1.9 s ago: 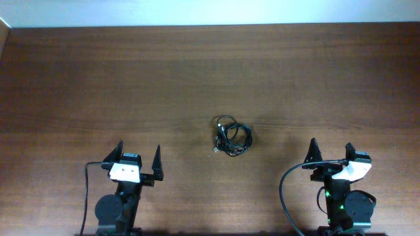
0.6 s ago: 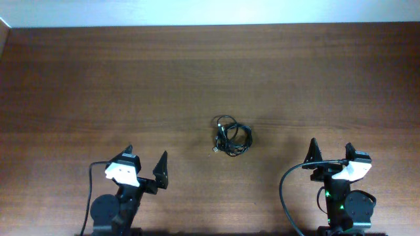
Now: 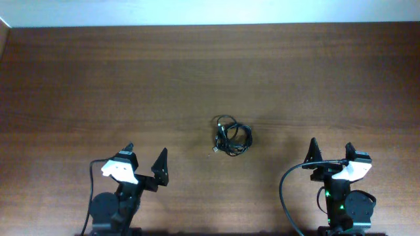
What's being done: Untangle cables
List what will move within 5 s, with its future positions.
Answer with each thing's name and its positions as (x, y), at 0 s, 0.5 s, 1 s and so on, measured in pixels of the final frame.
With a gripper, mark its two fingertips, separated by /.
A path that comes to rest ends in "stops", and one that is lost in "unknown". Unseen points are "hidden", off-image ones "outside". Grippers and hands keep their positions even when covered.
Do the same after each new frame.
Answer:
black cable bundle: (233, 137) (233, 137) (233, 137) (233, 137) (233, 137) (221, 143) (216, 158) (217, 162) (212, 153) (208, 144) (205, 144)
robot's left gripper: (133, 144)/(165, 149) (139, 129)/(169, 131) (163, 139)/(187, 130) (166, 152)/(188, 136) (154, 151)/(178, 134) (151, 151)/(172, 135) (184, 140)/(201, 143) (208, 144)/(209, 144) (192, 135)/(193, 134) (198, 138)/(198, 137) (201, 129)/(201, 129)
robot's right gripper: (314, 140)/(347, 144) (314, 140)/(347, 144) (314, 140)/(347, 144) (289, 148)/(309, 145) (264, 133)/(274, 149) (245, 147)/(245, 147) (227, 152)/(227, 152) (223, 153)/(229, 151) (223, 134)/(232, 136) (218, 129)/(222, 131) (238, 146)/(238, 146)

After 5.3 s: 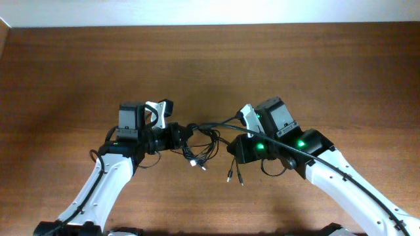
black cable bundle: (204, 145) (196, 136) (206, 125) (201, 138) (201, 138) (199, 138) (200, 135) (202, 131) (198, 134) (199, 134) (206, 137)
robot's left gripper: (191, 132)/(191, 132) (180, 127)/(180, 127) (192, 112)/(193, 112) (190, 131)/(191, 131) (189, 130)/(190, 130) (189, 130)/(190, 130) (186, 117)/(186, 117) (194, 122)/(194, 122) (183, 130)/(183, 130) (181, 149)/(181, 148) (184, 149)/(184, 149)
robot's right gripper: (230, 149)/(230, 149) (217, 151)/(233, 152) (228, 154)/(246, 156) (225, 149)/(231, 150) (198, 137)/(203, 144) (194, 139)/(197, 145) (217, 121)/(217, 121) (220, 113)/(221, 113) (235, 138)/(244, 141) (197, 169)/(208, 152) (207, 135)/(207, 135)

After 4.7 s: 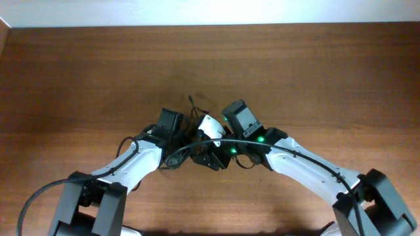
black cable bundle: (199, 134) (211, 139) (213, 136) (209, 133) (218, 138) (223, 139) (225, 139) (226, 137) (226, 135) (210, 133) (188, 122)
robot's left gripper: (188, 152)/(188, 152) (193, 136)/(193, 136) (211, 138)/(212, 138) (208, 134)/(208, 134) (213, 135)/(213, 135) (213, 136)/(213, 136) (222, 135)/(222, 135) (213, 119)/(213, 119) (219, 122)/(219, 122) (197, 120)/(198, 120) (176, 106)/(176, 106)
robot's right gripper: (194, 161)/(202, 146) (215, 124)/(215, 123) (216, 128)/(216, 128) (221, 142)/(221, 142) (221, 136)/(222, 136) (218, 160)/(231, 149) (225, 143)/(225, 143) (225, 143)/(225, 142) (228, 123)/(259, 115) (257, 132)/(289, 141) (223, 112)/(242, 130)

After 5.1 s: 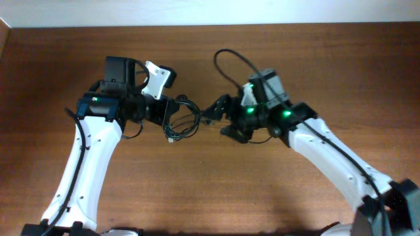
black cable bundle: (183, 119) (171, 116) (174, 116) (181, 111) (194, 109) (210, 111) (210, 112) (235, 127) (235, 126) (238, 127) (237, 131)
robot's left gripper: (177, 106)/(177, 106) (162, 103)/(162, 103) (158, 92)/(158, 93) (170, 102)/(170, 102) (187, 89)/(188, 90) (200, 77)/(200, 78) (198, 92)/(198, 92) (230, 108)/(231, 108) (233, 108)/(233, 108) (232, 106)/(232, 107) (227, 88)/(235, 107)
robot's right gripper: (208, 114)/(225, 130) (194, 92)/(205, 113) (184, 111)/(191, 123) (221, 122)/(245, 124) (222, 99)/(237, 116) (203, 118)/(214, 132) (247, 124)/(260, 131) (252, 123)/(258, 114) (252, 122)/(255, 115) (245, 124)/(245, 124) (245, 129)/(245, 129)

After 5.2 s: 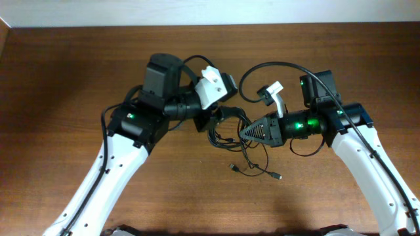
black cable bundle: (235, 134) (238, 140) (226, 131) (214, 121) (204, 113) (205, 109) (219, 147) (217, 150) (203, 151) (218, 161) (212, 160)
robot's left gripper: (231, 91)/(238, 108) (237, 106)/(237, 106) (183, 98)/(183, 98) (196, 83)/(196, 83) (197, 82)/(197, 82) (196, 86)/(197, 77) (179, 142)/(203, 122) (203, 134)/(203, 134) (185, 147)/(186, 142) (167, 154)/(185, 128) (167, 154)/(187, 129)
robot's right gripper: (241, 134)/(241, 134) (242, 137)/(242, 136) (239, 136)/(239, 136) (238, 138)/(245, 137) (217, 130)/(242, 145) (212, 112)/(212, 112) (225, 148)/(225, 148) (231, 153)/(232, 153) (212, 173)/(227, 166) (221, 163)/(241, 142) (219, 153)/(219, 153)

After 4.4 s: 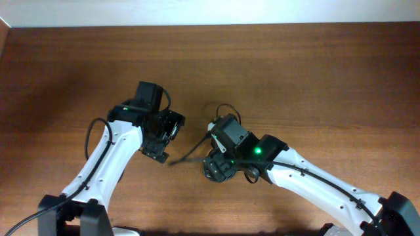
black cable bundle: (220, 161) (213, 161) (206, 160) (198, 160) (191, 161) (201, 162) (201, 159) (193, 159) (190, 159) (193, 158) (195, 158)
robot's left gripper: (170, 154)/(182, 127) (166, 154)/(185, 128) (168, 176)/(191, 155) (131, 149)/(142, 121) (134, 157)/(146, 129) (168, 192)/(186, 169) (187, 170)/(187, 170) (166, 163)/(167, 163) (166, 174)/(166, 174) (170, 165)/(170, 165) (168, 160)/(168, 160)
robot's right gripper: (209, 163)/(232, 147) (235, 162)/(235, 161) (207, 152)/(207, 152) (177, 121)/(177, 121) (207, 155)/(207, 155) (221, 156)/(222, 155) (213, 155)/(227, 154) (206, 155)/(233, 154) (202, 146)/(227, 143) (198, 149)/(211, 142) (223, 128)/(223, 128)

